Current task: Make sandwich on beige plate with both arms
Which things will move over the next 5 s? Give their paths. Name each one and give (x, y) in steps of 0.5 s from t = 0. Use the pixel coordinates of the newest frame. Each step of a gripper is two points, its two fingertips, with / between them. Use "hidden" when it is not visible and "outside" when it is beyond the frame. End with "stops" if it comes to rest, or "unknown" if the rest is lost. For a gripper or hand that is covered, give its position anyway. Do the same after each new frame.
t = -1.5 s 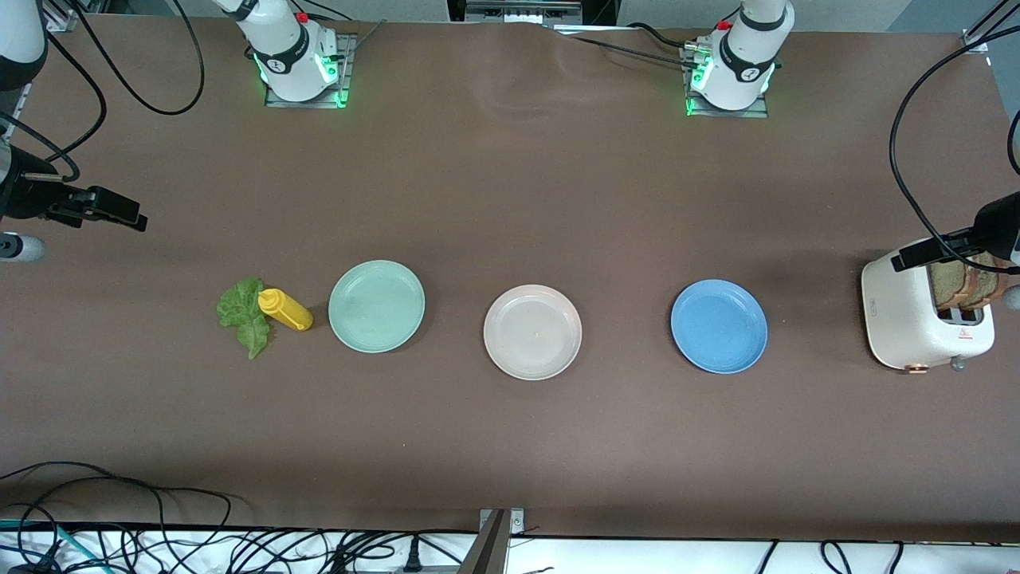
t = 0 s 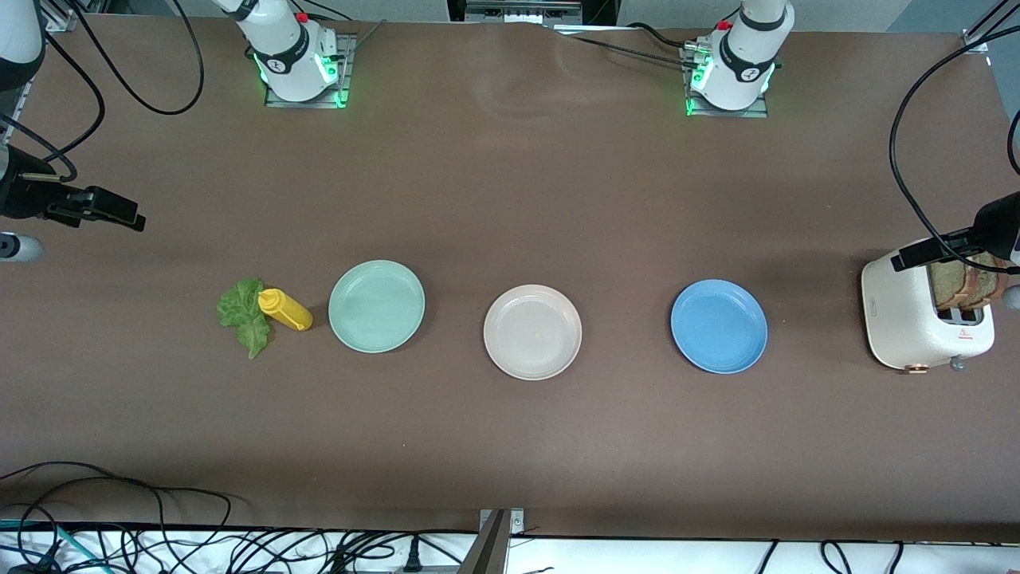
slice of bread: (945, 285) (945, 285) (945, 285) (945, 285) (945, 284) (944, 283) (944, 281) (946, 280) (964, 273) (927, 277) (786, 298)
robot's left gripper: (895, 264)/(950, 252) (895, 264)/(950, 252) (894, 264)/(949, 252) (898, 263)/(953, 252) (934, 258)/(995, 250) (946, 268)/(1005, 264) (939, 276)/(990, 274) (951, 273)/(973, 273) (994, 265)/(1002, 265) (964, 264)/(969, 264) (801, 273)/(805, 272)

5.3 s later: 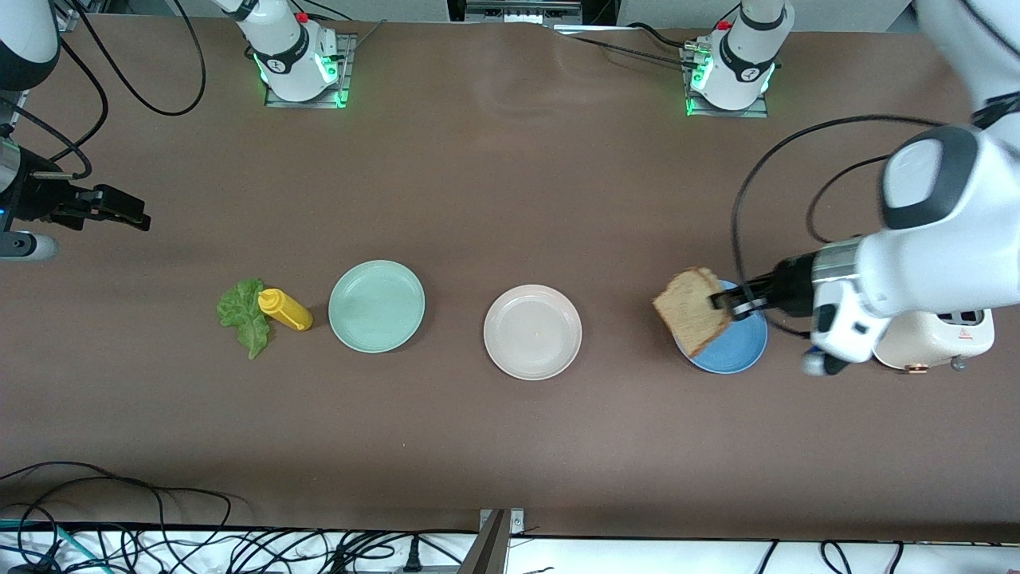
slice of bread: (693, 311) (581, 344) (533, 334) (527, 337) (521, 340) (521, 338) (533, 333) stops
robot's left gripper: (708, 301)/(711, 299) (597, 337)/(600, 335) (544, 327)/(548, 325) (524, 330)/(527, 328) (528, 333)/(531, 331) (530, 337)/(550, 325) (574, 333)/(610, 315) (674, 335)/(714, 317) (785, 328)/(835, 309) (860, 305)/(920, 292) (892, 288)/(952, 272)
robot's right gripper: (83, 224)/(144, 225) (84, 224)/(144, 225) (86, 226)/(147, 227) (88, 232)/(149, 232) (110, 253)/(167, 254) (122, 283)/(179, 274) (138, 300)/(190, 290) (170, 324)/(216, 314) (194, 329)/(237, 318) (208, 325)/(245, 313) (225, 322)/(238, 317)

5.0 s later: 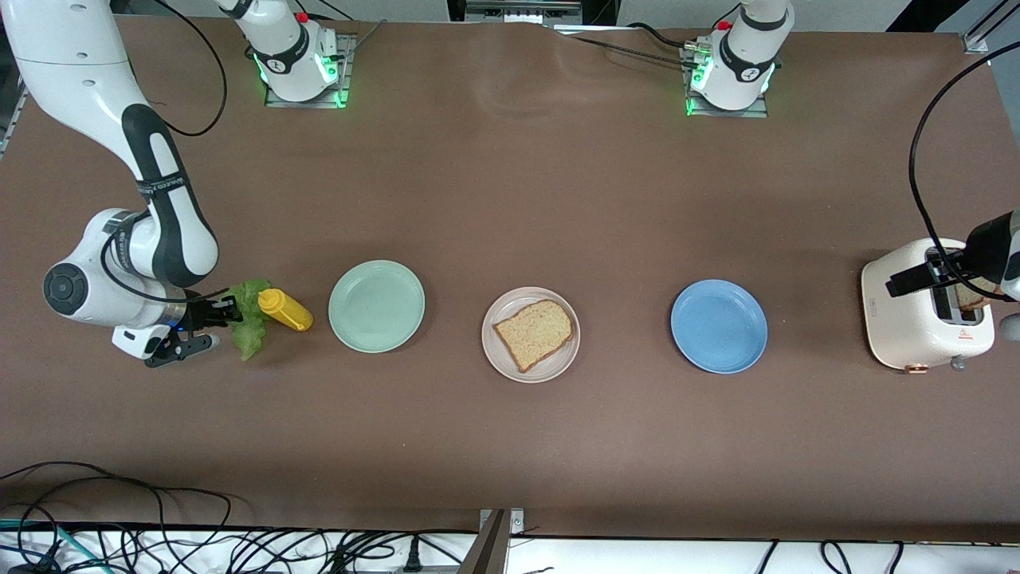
green lettuce leaf: (249, 317) (246, 318) (226, 294) (234, 275) (331, 303) (428, 332) (520, 357) (540, 339) stops
robot's right gripper: (224, 322)/(238, 317) (225, 322)/(226, 321) (200, 295)/(201, 294) (202, 268)/(203, 267) (316, 283)/(317, 283) (442, 335)/(443, 335) (501, 353)/(502, 353) (522, 336)/(523, 336) (527, 328)/(528, 329) (500, 330)/(520, 337) (398, 298)/(440, 293)

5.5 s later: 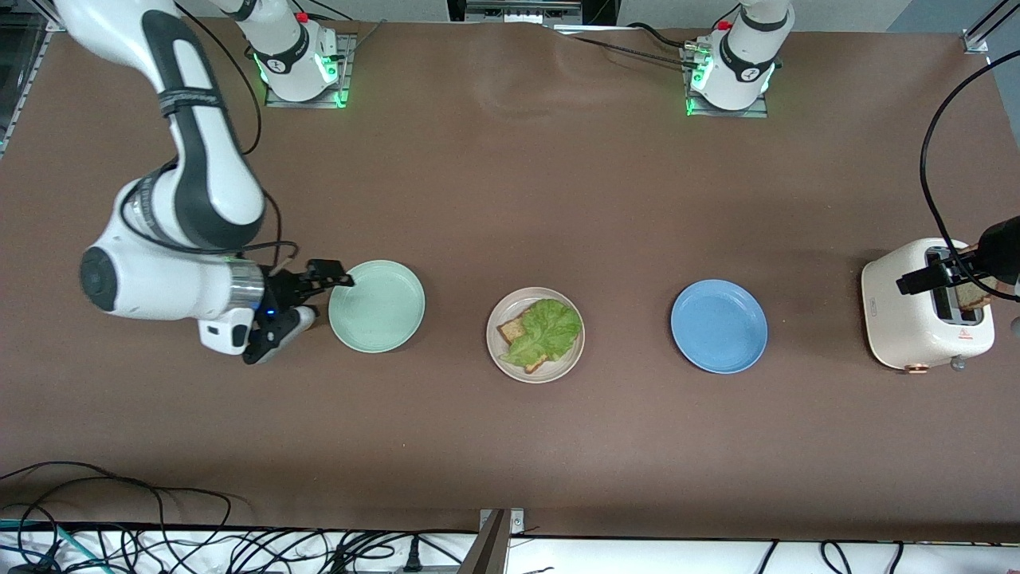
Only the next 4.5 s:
yellow mustard bottle: hidden hidden hidden (285, 309) (285, 309) (285, 309) (301, 311) (336, 315) (371, 318) (424, 314)
robot's right gripper: (315, 310)/(348, 282) (260, 321)/(280, 280) (237, 319)/(246, 271) (232, 315)/(234, 268) (257, 320)/(257, 276) (278, 326)/(279, 285) (304, 328)/(305, 291) (310, 330)/(310, 312) (349, 317)/(352, 304) (395, 303)/(401, 293)

